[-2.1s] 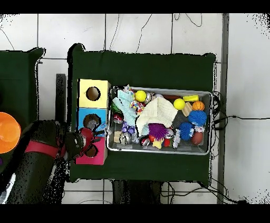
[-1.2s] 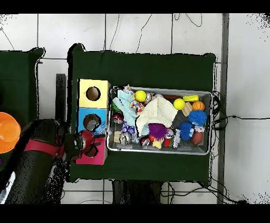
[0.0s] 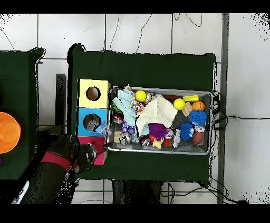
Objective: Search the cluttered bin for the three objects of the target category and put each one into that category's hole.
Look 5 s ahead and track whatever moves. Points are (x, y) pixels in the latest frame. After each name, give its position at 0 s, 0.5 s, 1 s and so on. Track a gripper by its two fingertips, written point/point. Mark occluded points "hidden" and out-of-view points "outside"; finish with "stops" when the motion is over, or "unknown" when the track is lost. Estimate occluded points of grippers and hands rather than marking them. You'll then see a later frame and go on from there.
gripper: (109, 147)/(113, 143) (109, 149)/(113, 144) (109, 149)/(113, 144) (109, 149)/(113, 144) (109, 148)/(113, 144) (109, 148)/(113, 144) (108, 148)/(112, 143) (105, 146)/(109, 141) (99, 139)/(102, 135) (93, 133)/(96, 129) (93, 131)/(97, 126)

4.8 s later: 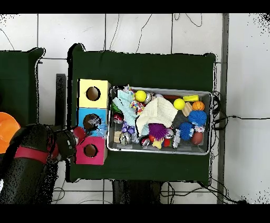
crushed clear plastic bottle: (100, 126) (112, 124) (118, 127) (118, 127) (118, 127) (118, 127) hidden (118, 127) stops
gripper: (93, 131)/(96, 127) (93, 131)/(97, 127) (88, 141)/(93, 138) (89, 140)/(94, 138) (90, 138)/(96, 137) (102, 123)/(110, 122) (119, 110)/(129, 111) (122, 116)/(131, 117) (113, 122)/(122, 121) (110, 123)/(118, 122) (118, 122)/(126, 121)

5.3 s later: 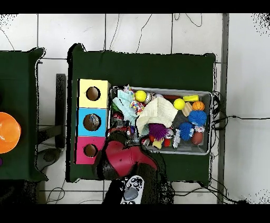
gripper: (121, 122)/(129, 120) (116, 128)/(124, 127) (117, 136)/(124, 134) (122, 137)/(129, 135) (124, 135)/(132, 133) (119, 128)/(127, 126) (113, 126)/(121, 124) (115, 128)/(123, 126) (116, 127)/(123, 125) (117, 124)/(124, 122) (124, 121)/(124, 121)

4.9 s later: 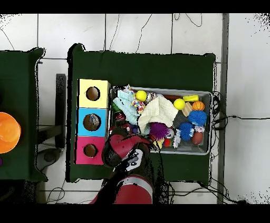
crushed clear plastic bottle: (119, 130) (119, 130) hidden (121, 126) (120, 123) (118, 121) (110, 122) (95, 124) (94, 125) stops
gripper: (124, 121)/(124, 121) (124, 121)/(124, 121) (124, 122)/(124, 122) (121, 120)/(121, 120) (119, 116)/(119, 116) (120, 113)/(120, 113) (109, 113)/(109, 113) (95, 119)/(95, 119) (95, 121)/(95, 121) (97, 120)/(97, 120) (94, 119)/(94, 119)

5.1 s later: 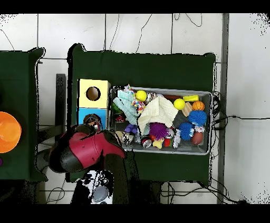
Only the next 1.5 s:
crushed clear plastic bottle: (93, 125) (93, 125) (92, 123) (91, 119)
gripper: (94, 119)/(94, 119) (94, 118)/(94, 118) (93, 118)/(93, 118) (92, 111)/(92, 111)

